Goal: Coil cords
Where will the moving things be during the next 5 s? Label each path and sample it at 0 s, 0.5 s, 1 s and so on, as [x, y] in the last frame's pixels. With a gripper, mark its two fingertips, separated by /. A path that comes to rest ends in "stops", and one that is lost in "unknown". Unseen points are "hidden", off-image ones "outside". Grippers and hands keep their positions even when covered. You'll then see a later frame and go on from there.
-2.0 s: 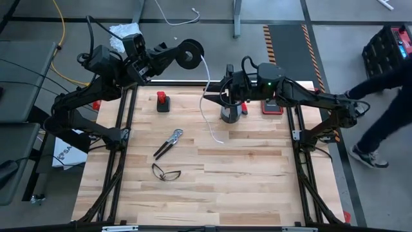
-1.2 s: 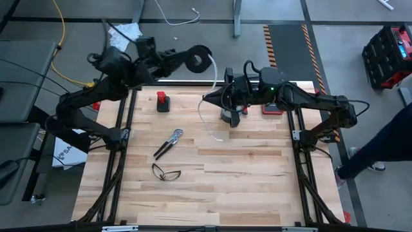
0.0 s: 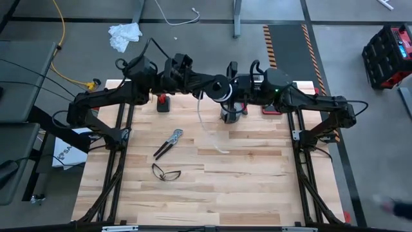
black cord spool: [218, 88] [207, 102] [196, 89] [190, 85] [184, 72] [182, 65] [182, 62] [181, 60] stops
white cord: [200, 106] [207, 106] [205, 100] [207, 100] [198, 86] [203, 93] [200, 87] [201, 88] [199, 88] stops
robot's left gripper: [215, 80]/[215, 80] [206, 95]/[206, 95] [193, 81]/[193, 81] [187, 78]/[187, 78] [179, 65]/[179, 65] [177, 58]/[177, 58] [175, 55]/[175, 55] [175, 53]/[175, 53] [173, 50]/[173, 50] stops
robot's right gripper: [203, 88]/[203, 88] [206, 78]/[206, 78] [211, 75]/[211, 75] [210, 83]/[210, 83] [208, 96]/[210, 89] [200, 97]/[201, 90] [200, 97]/[202, 91] [200, 94]/[201, 88] [200, 94]/[201, 91] [197, 94]/[198, 89] [197, 93]/[198, 86]

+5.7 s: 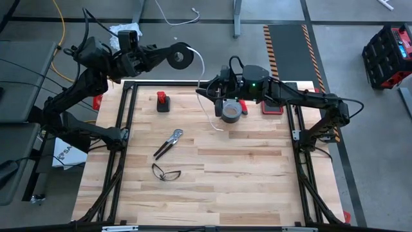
black cord spool: [180, 56] [193, 61] [204, 65] [205, 70] [207, 82] [202, 94] [195, 104] [182, 106] [173, 104] [168, 109] [164, 105]
white cord: [198, 88] [195, 91] [192, 94] [191, 96] [188, 99] [186, 106] [184, 111] [183, 109] [177, 110] [172, 107] [173, 111]
robot's left gripper: [173, 48]/[173, 48] [176, 49]/[176, 49] [199, 58]/[199, 58] [200, 64]/[200, 64] [204, 77]/[204, 77] [196, 82]/[196, 82] [191, 98]/[191, 98] [179, 102]/[179, 102] [170, 98]/[170, 98] [165, 107]/[165, 107] [157, 111]/[157, 111]
robot's right gripper: [196, 90]/[197, 86] [196, 89]/[196, 89] [189, 98]/[189, 98] [189, 98]/[189, 98] [187, 98]/[187, 98] [188, 93]/[188, 93] [188, 88]/[188, 88] [189, 86]/[189, 86] [195, 75]/[195, 75] [196, 83]/[196, 83] [198, 93]/[198, 93]

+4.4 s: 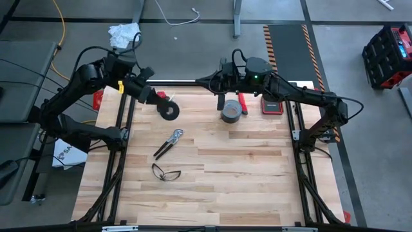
black cord spool: [169, 110] [165, 106] [165, 101] [179, 100] [185, 103] [187, 104] [188, 104] [187, 104] [184, 102] [179, 99] [187, 96]
white cord: [171, 106] [173, 110] [177, 108] [188, 97] [193, 102] [193, 104] [193, 103] [195, 102] [199, 101] [202, 100] [206, 103]
robot's left gripper: [167, 104]/[167, 104] [158, 112]/[158, 112] [164, 103]/[164, 103] [183, 104]/[183, 104] [187, 107]/[187, 107] [187, 107]/[187, 107] [187, 107]/[187, 107] [189, 106]/[189, 106] [184, 105]/[184, 105] [179, 103]/[179, 103] [185, 96]/[185, 96]
robot's right gripper: [196, 81]/[196, 81] [197, 92]/[197, 92] [199, 101]/[199, 96] [196, 102]/[197, 94] [198, 107]/[198, 99] [197, 104]/[198, 98] [197, 103]/[198, 99] [198, 102]/[198, 101] [200, 100]/[200, 100] [205, 100]/[205, 100] [205, 99]/[205, 99]

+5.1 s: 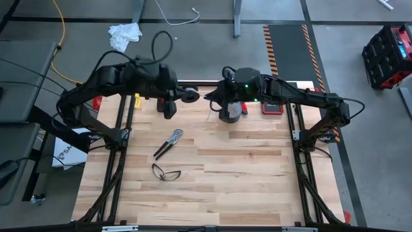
black cord spool: [189, 95] [198, 82] [201, 74] [189, 68] [177, 66] [175, 66] [175, 66] [175, 63] [180, 63] stops
white cord: [207, 104] [205, 101] [206, 93] [200, 87] [191, 88] [194, 96] [196, 94] [197, 90] [199, 89] stops
robot's left gripper: [188, 93]/[188, 93] [196, 75]/[196, 75] [198, 67]/[198, 67] [193, 65]/[193, 65] [167, 56]/[167, 56] [171, 57]/[171, 57] [170, 56]/[170, 56] [170, 54]/[170, 54] [174, 53]/[174, 53] stops
robot's right gripper: [205, 98]/[205, 98] [200, 94]/[200, 94] [196, 96]/[196, 93] [196, 100]/[196, 95] [196, 99]/[196, 95] [196, 95]/[195, 91] [200, 95]/[199, 89] [201, 94]/[200, 88] [201, 92]/[200, 86] [202, 98]/[200, 92] [201, 96]/[201, 93]

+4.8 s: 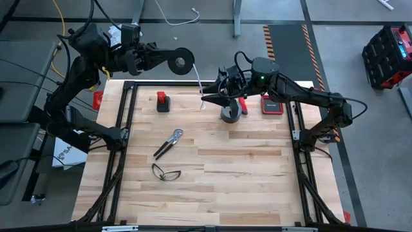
black cord spool: [181, 61] [182, 61] [207, 68] [209, 78] [204, 90] [196, 94] [189, 83] [184, 77] [181, 79] stops
white cord: [200, 87] [201, 91] [195, 94] [194, 92] [196, 92] [196, 87] [196, 73] [198, 70] [200, 76] [202, 80] [202, 80]
robot's left gripper: [176, 52]/[176, 52] [177, 52]/[177, 52] [202, 59]/[202, 59] [206, 71]/[206, 71] [205, 85]/[205, 85] [193, 88]/[193, 88] [188, 81]/[188, 81] [179, 70]/[179, 70] [178, 79]/[178, 79] [182, 85]/[182, 85] [181, 83]/[181, 83]
robot's right gripper: [202, 98]/[200, 92] [200, 96]/[200, 96] [192, 97]/[192, 97] [193, 86]/[193, 86] [195, 78]/[195, 78] [197, 74]/[197, 74] [202, 67]/[202, 67] [204, 67]/[204, 67] [202, 78]/[203, 73] [201, 83]/[203, 77] [203, 87]/[205, 81]

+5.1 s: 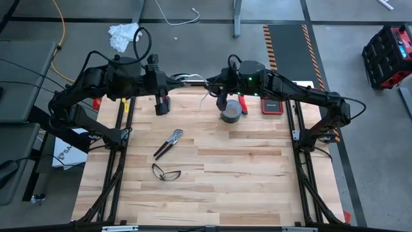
black cord spool: [180, 80] [180, 80] [181, 79] [182, 74] [189, 68] [200, 67] [212, 78] [209, 81] [203, 95] [195, 105] [189, 104]
white cord: [202, 81] [203, 81] [204, 81] [202, 82] [199, 87] [196, 94] [192, 100] [191, 95] [187, 96] stops
robot's left gripper: [181, 83]/[181, 83] [182, 82]/[182, 82] [182, 82]/[182, 82] [182, 78]/[182, 78] [188, 63]/[188, 63] [200, 60]/[200, 60] [211, 69]/[211, 69] [208, 74]/[208, 74] [204, 92]/[204, 92] [197, 102]/[197, 102] [190, 96]/[190, 96]
robot's right gripper: [204, 87]/[207, 81] [205, 88]/[207, 83] [205, 88]/[206, 84] [204, 88]/[204, 88] [200, 93]/[200, 93] [196, 91]/[196, 91] [194, 94]/[194, 94] [194, 88]/[194, 88] [196, 82]/[196, 82] [195, 84]/[195, 84] [194, 86]/[194, 86]

